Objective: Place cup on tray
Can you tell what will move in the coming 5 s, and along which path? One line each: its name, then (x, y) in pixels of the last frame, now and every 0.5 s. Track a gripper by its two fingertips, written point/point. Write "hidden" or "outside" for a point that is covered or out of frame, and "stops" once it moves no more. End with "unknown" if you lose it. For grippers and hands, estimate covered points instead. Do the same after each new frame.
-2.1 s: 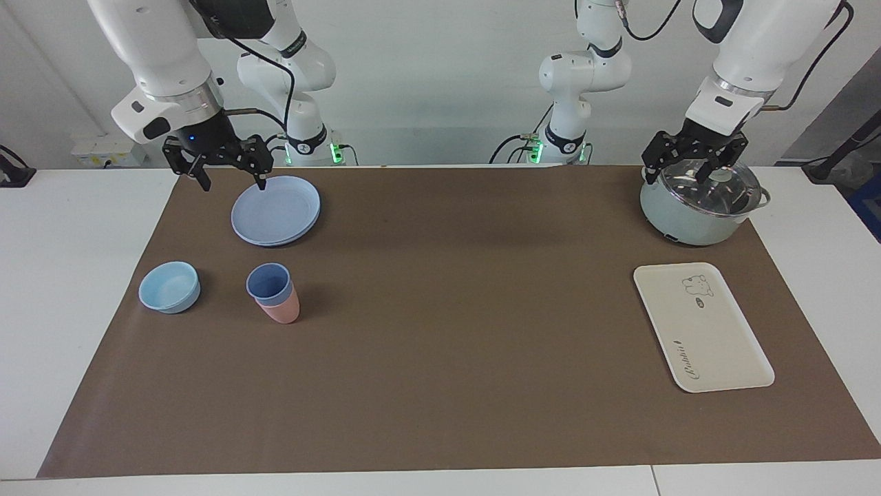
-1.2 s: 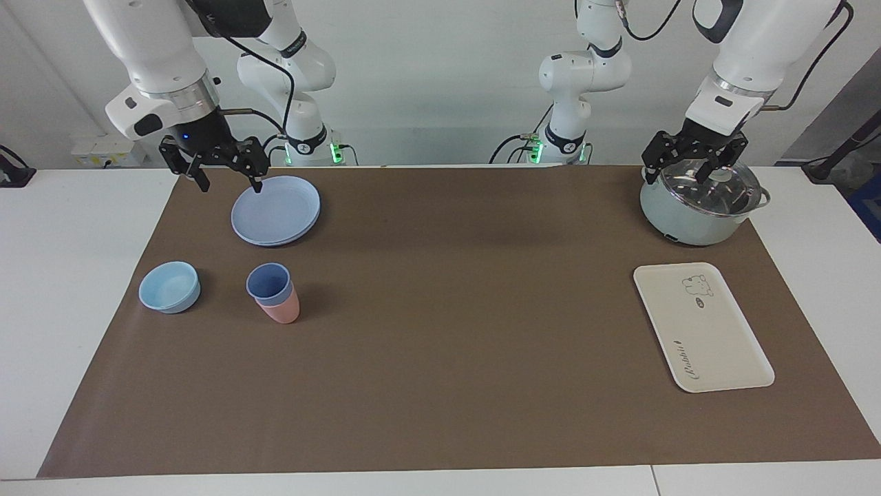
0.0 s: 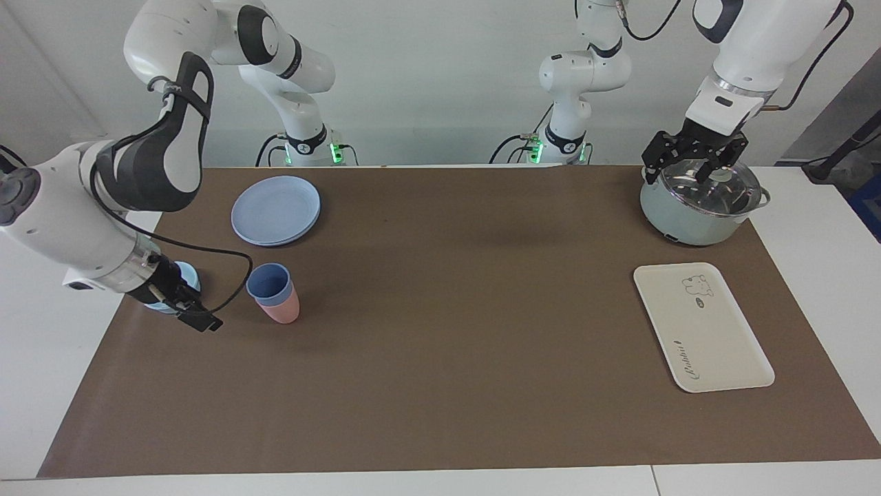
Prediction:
blue cup: (273, 291) (273, 291) (273, 291) (279, 285) (306, 266) (346, 242) (394, 219) (435, 204) (456, 200) stops
pink cup: (277, 300) (277, 300) (277, 300) (282, 296) (306, 279) (343, 255) (388, 231) (427, 215) (446, 212) stops
robot's left gripper: (652, 180)/(699, 179) (652, 180)/(699, 179) (652, 180)/(699, 179) (652, 180)/(699, 179) (652, 180)/(699, 179) (652, 180)/(699, 179) (652, 180)/(699, 179) (652, 180)/(699, 179) (652, 180)/(699, 179) (610, 177)/(658, 182) (593, 176)/(640, 180)
robot's right gripper: (197, 299)/(218, 326) (234, 305)/(249, 333) (259, 300)/(272, 328) (279, 292)/(290, 320) (307, 281)/(315, 304) (341, 254)/(350, 280) (390, 229)/(397, 259) (423, 214)/(427, 245) (445, 210)/(447, 242) stops

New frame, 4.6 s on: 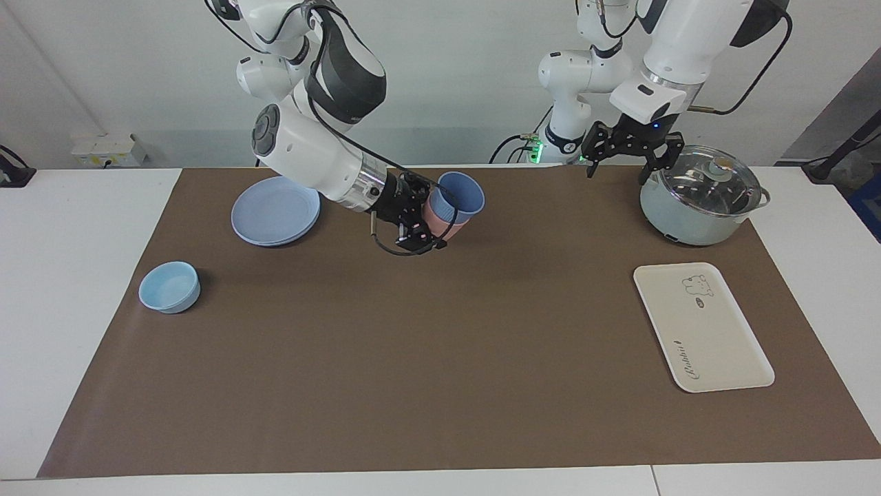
blue cup: (454, 201) (454, 201) (454, 201) (453, 203) (453, 203) (457, 195) (473, 187) (549, 194) (663, 230) (701, 266) (712, 290)
pink cup: (445, 214) (445, 214) (445, 214) (442, 216) (442, 216) (441, 216) (440, 216) (431, 219) (402, 234) (352, 265) (314, 295)
robot's left gripper: (592, 174)/(640, 180) (583, 180)/(626, 183) (516, 185)/(554, 189) (468, 210)/(501, 215) (464, 217)/(474, 218) (470, 211)/(473, 212) (491, 183)/(495, 183) (599, 201)/(602, 201) (707, 227)/(710, 227) (738, 277)/(741, 277) (749, 297)/(751, 297)
robot's right gripper: (443, 213)/(444, 244) (443, 213)/(445, 245) (443, 213)/(444, 245) (443, 213)/(444, 245) (441, 214)/(442, 247) (439, 217)/(440, 249) (440, 213)/(441, 245) (432, 214)/(433, 246) (407, 230)/(408, 262) (353, 269)/(351, 300) (318, 298)/(313, 329)

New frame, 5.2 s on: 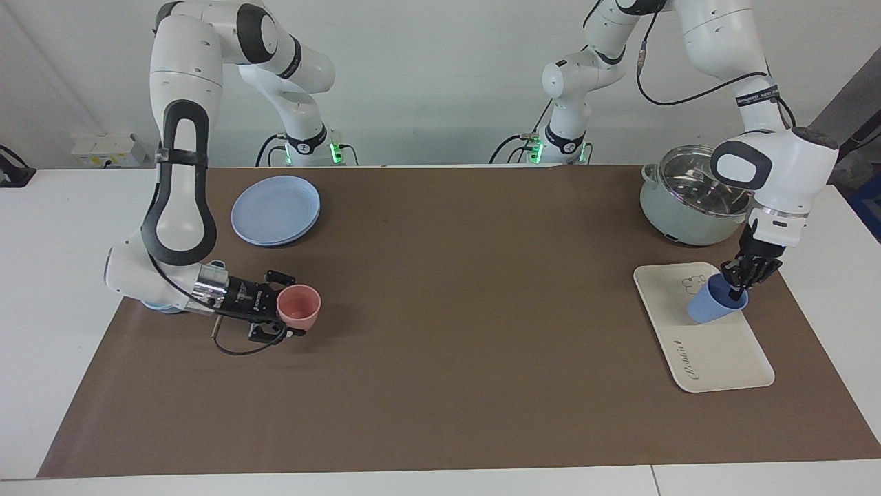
pink cup: (297, 307) (294, 310) (288, 311) (280, 314) stops
robot's left gripper: (739, 298)/(741, 298) (731, 295)/(752, 291) (734, 225)/(783, 227) (631, 214)/(676, 221) (614, 205)/(660, 208) (652, 165)/(703, 167) (660, 182)/(712, 186) (656, 182)/(707, 186) stops
robot's right gripper: (313, 302)/(307, 333) (310, 305)/(305, 335) (305, 305)/(300, 334) (288, 310)/(279, 345) (245, 303)/(247, 332) (211, 268)/(240, 280) (230, 246)/(274, 243) (210, 226)/(261, 222) (182, 200)/(236, 198) (179, 191)/(231, 191) (179, 193)/(231, 192)

